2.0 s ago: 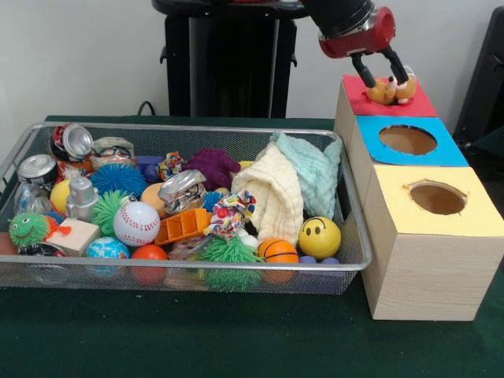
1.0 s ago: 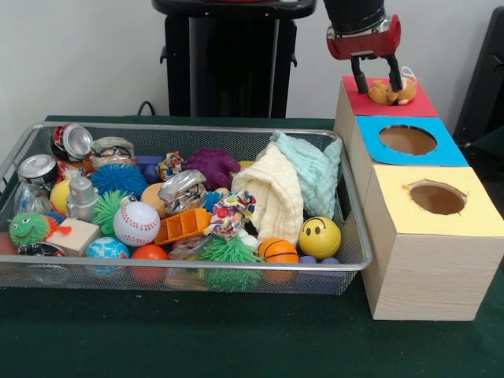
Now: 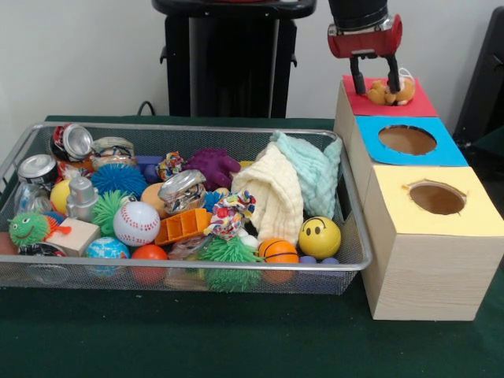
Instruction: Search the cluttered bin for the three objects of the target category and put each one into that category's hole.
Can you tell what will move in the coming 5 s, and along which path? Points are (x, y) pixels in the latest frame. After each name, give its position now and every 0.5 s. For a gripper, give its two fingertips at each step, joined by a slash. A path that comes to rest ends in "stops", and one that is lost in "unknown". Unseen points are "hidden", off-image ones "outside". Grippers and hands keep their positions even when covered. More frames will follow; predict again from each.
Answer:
gripper: (387, 94)/(362, 95) (385, 92)/(360, 94) (381, 87)/(355, 88) (368, 82)/(368, 82) (384, 77)/(384, 77) (391, 75)/(391, 75) (368, 88)/(368, 88) (364, 91)/(364, 91) (364, 91)/(364, 91) (368, 86)/(368, 86) (384, 73)/(384, 73)

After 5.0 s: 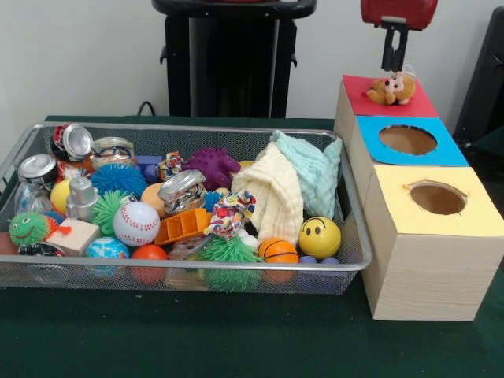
small brown plush animal: (392, 89) (392, 89) (391, 94) (391, 94) (392, 93) (391, 93) (390, 94) (390, 94) (390, 96) (389, 100) hidden
gripper: (386, 72)/(386, 72) (397, 71)/(397, 71) (376, 91)/(376, 91) (368, 103)/(368, 103) (370, 102)/(370, 102) (376, 95)/(376, 95) (378, 78)/(378, 78) (379, 72)/(379, 72) (386, 78)/(386, 78) (390, 88)/(390, 88) (376, 112)/(376, 112)

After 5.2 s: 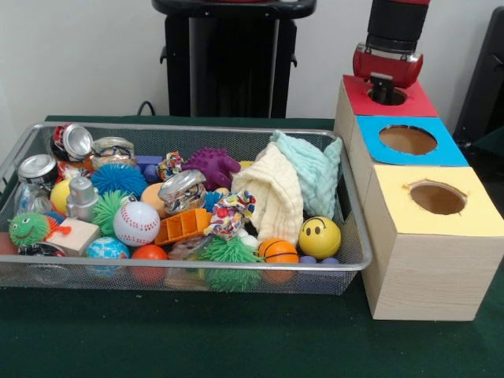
gripper: (373, 123)/(373, 123) (374, 118)/(374, 118) (389, 95)/(389, 95) (393, 85)/(393, 85) (397, 75)/(397, 75) (378, 88)/(378, 88) (317, 133)/(315, 132) (329, 142)/(304, 135) (317, 162)/(293, 156) (307, 170)/(283, 163) (297, 194)/(277, 188)

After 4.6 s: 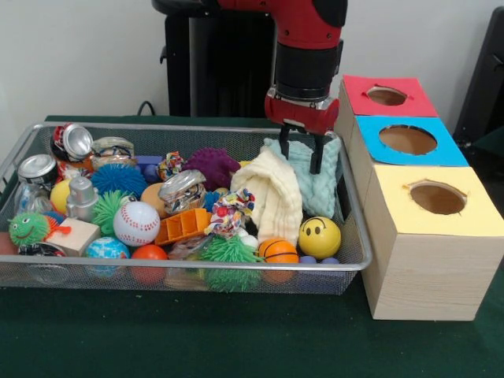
light teal cloth: (308, 176) (309, 178) (307, 176) (290, 168) (278, 159) (266, 147) (245, 128) (216, 108) (195, 98) (191, 116) (191, 152)
cream cloth: (269, 196) (269, 197) (266, 196) (258, 194) (253, 192) (253, 189) (251, 185) (251, 186) (252, 188) (253, 191) (255, 193)
crumpled polka-dot wrapper: (230, 213) (229, 214) (229, 215) (229, 215) (227, 214) (226, 213) (226, 213) (228, 213) (228, 213) (229, 214) (250, 224)
gripper: (305, 173)/(282, 166) (291, 194)/(285, 192) (289, 180)/(289, 180) (269, 148)/(269, 148) (246, 126)/(246, 126) (237, 113)/(237, 113) (211, 85)/(211, 85) (176, 61)/(176, 61) (152, 56)/(152, 56) (155, 75)/(150, 72) (176, 89)/(152, 77)

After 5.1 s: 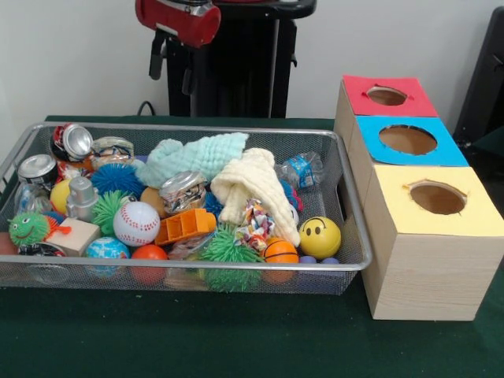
cream cloth: (255, 193) (255, 193) (255, 193) (255, 193) (260, 196) (261, 196) (259, 196) (258, 194) (259, 190) (262, 168) (268, 108)
gripper: (177, 89)/(153, 78) (187, 84)/(162, 74) (204, 83)/(178, 74) (246, 133)/(219, 127) (280, 174)/(254, 168) (290, 184)/(264, 179) (271, 179)/(271, 179) (267, 171)/(267, 171) (259, 157)/(259, 157) (252, 134)/(252, 134) (262, 78)/(262, 78)

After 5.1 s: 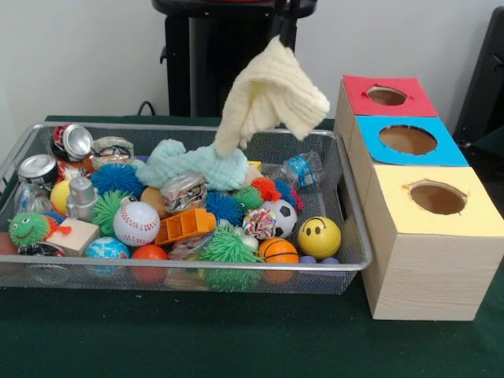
cream cloth: (269, 94) (297, 55) (283, 57) (255, 102) (280, 129) (306, 134) (301, 160) (300, 170) stops
gripper: (270, 53)/(270, 53) outside outside (251, 43)/(251, 43) (282, 79)/(282, 79) (312, 79)/(312, 79) (323, 82)/(298, 76) (311, 82)/(284, 75) (257, 102)/(232, 93) (220, 149)/(198, 139) (224, 183)/(201, 173)

